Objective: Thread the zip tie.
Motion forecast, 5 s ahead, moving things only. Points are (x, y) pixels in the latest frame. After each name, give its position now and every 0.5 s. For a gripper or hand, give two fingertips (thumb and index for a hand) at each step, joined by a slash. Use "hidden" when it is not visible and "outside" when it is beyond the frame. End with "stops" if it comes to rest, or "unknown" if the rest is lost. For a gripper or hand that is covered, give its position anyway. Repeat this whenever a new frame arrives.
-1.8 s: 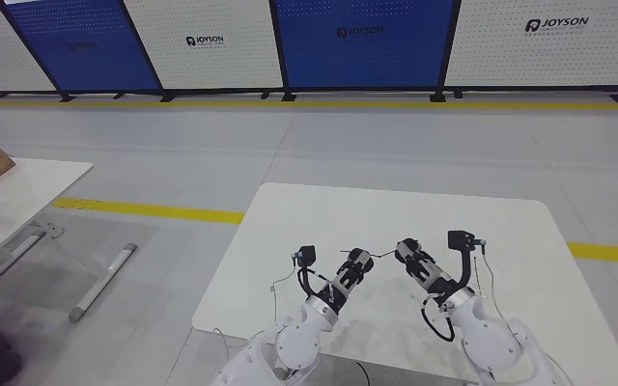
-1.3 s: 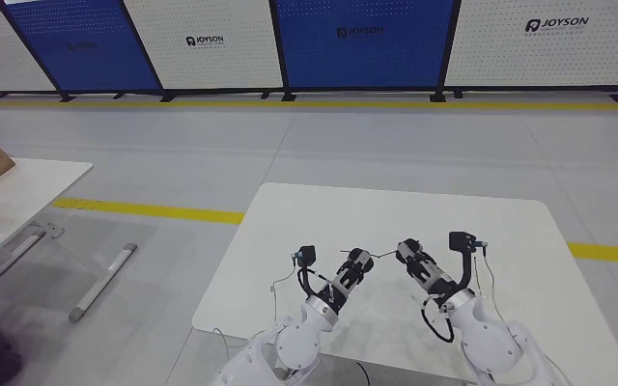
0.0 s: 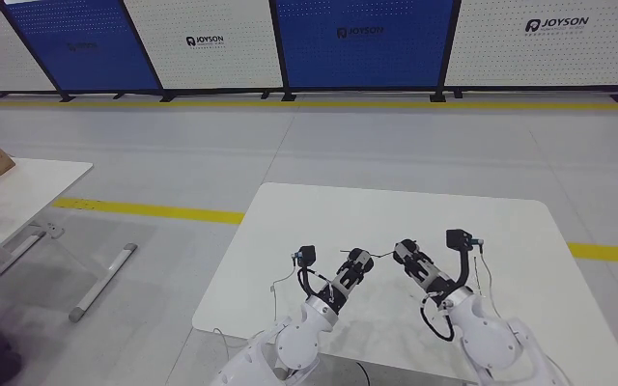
black zip tie: (360, 254) (360, 254) (360, 254) (360, 254) (361, 254) (362, 256) (358, 253) (350, 248) stops
left robot hand: (368, 255)/(365, 253) (368, 255)/(365, 253) (368, 255)/(365, 253) (368, 255)/(365, 253) (368, 255)/(365, 253) (369, 257)/(366, 255) (365, 255)/(362, 253) (357, 250)/(354, 248) stops

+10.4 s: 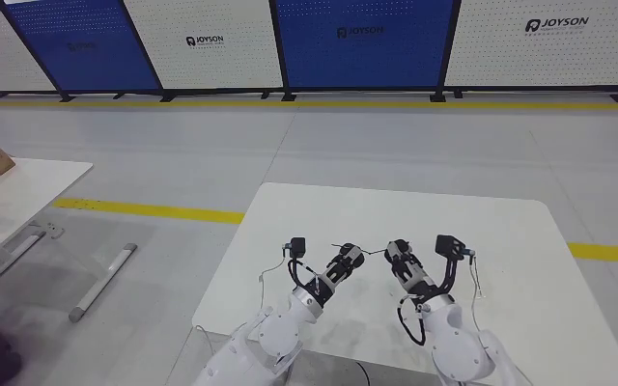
robot's left gripper: (361, 245)/(361, 245) (361, 245)/(361, 245) (361, 245)/(361, 245) (361, 245)/(361, 245) (361, 245)/(361, 245) (363, 247)/(364, 247) (365, 248)/(365, 248) (364, 247)/(364, 246) (368, 248)/(368, 248) (367, 250)/(367, 249) (366, 253)/(373, 249)

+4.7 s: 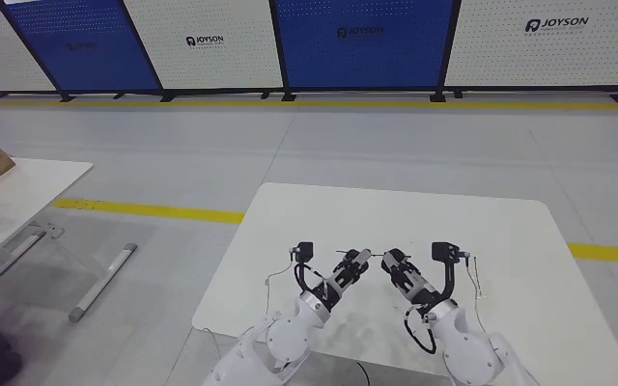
robot's left gripper: (364, 252)/(371, 248) (370, 251)/(371, 250) (377, 252)/(377, 252) (377, 253)/(377, 252) (374, 252)/(374, 252) (373, 250)/(373, 250) (374, 251)/(374, 251) (374, 251)/(374, 251) (378, 254)/(378, 254) (376, 252)/(376, 252) (364, 253)/(377, 246)

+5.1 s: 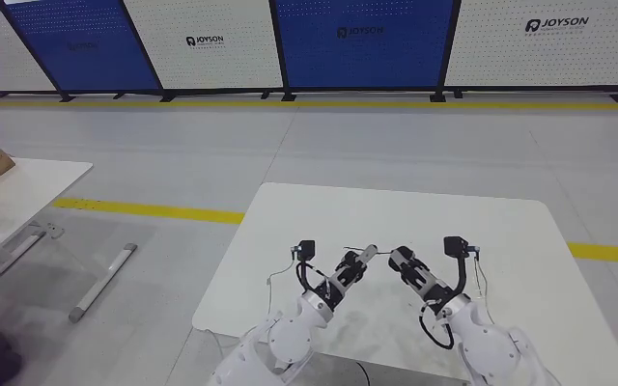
black zip tie: (388, 253) (388, 253) (387, 253) (385, 248) (383, 243) (380, 240) (382, 241) (386, 244) (391, 247) (396, 250) (398, 252)
robot's left gripper: (360, 255)/(376, 245) (362, 251)/(374, 244) (371, 248)/(371, 248) (366, 242)/(367, 242) (363, 239)/(363, 239) (358, 237)/(358, 237) (361, 238)/(361, 238) (364, 240)/(364, 240) (366, 242)/(367, 242) (372, 246)/(372, 246) (374, 248)/(374, 248)
robot's right gripper: (391, 252)/(391, 252) (391, 252)/(391, 252) (391, 252)/(391, 252) (389, 248)/(397, 251) (392, 253)/(418, 263) (388, 256)/(434, 251) (378, 259)/(421, 254) (377, 258)/(401, 253) (374, 261)/(395, 255) stops

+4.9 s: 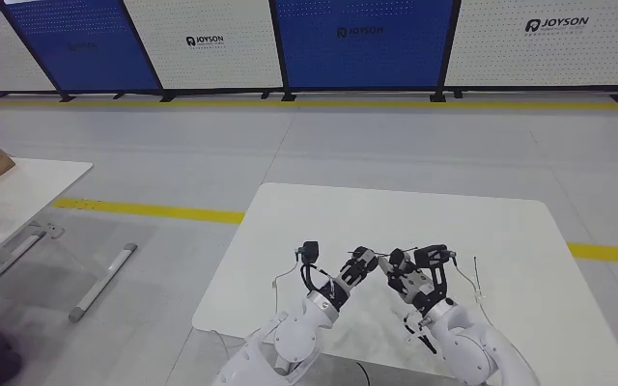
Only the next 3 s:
black zip tie: (367, 253) (368, 253) (367, 252) (365, 251) (365, 251) (364, 251) (353, 248)
black zip tie: (398, 252) (398, 253) (384, 252) (381, 253) (375, 253) (365, 252) (357, 248)
robot's left gripper: (374, 248)/(374, 248) (375, 248)/(376, 248) (374, 247)/(374, 247) (374, 246)/(374, 246) (374, 246)/(374, 246) (373, 245)/(373, 245) (360, 242)/(361, 242)
robot's right gripper: (376, 258)/(392, 254) (378, 256)/(388, 253) (381, 254)/(381, 254) (376, 257)/(376, 257) (376, 261)/(376, 261) (373, 263)/(373, 263) (372, 257)/(378, 256)

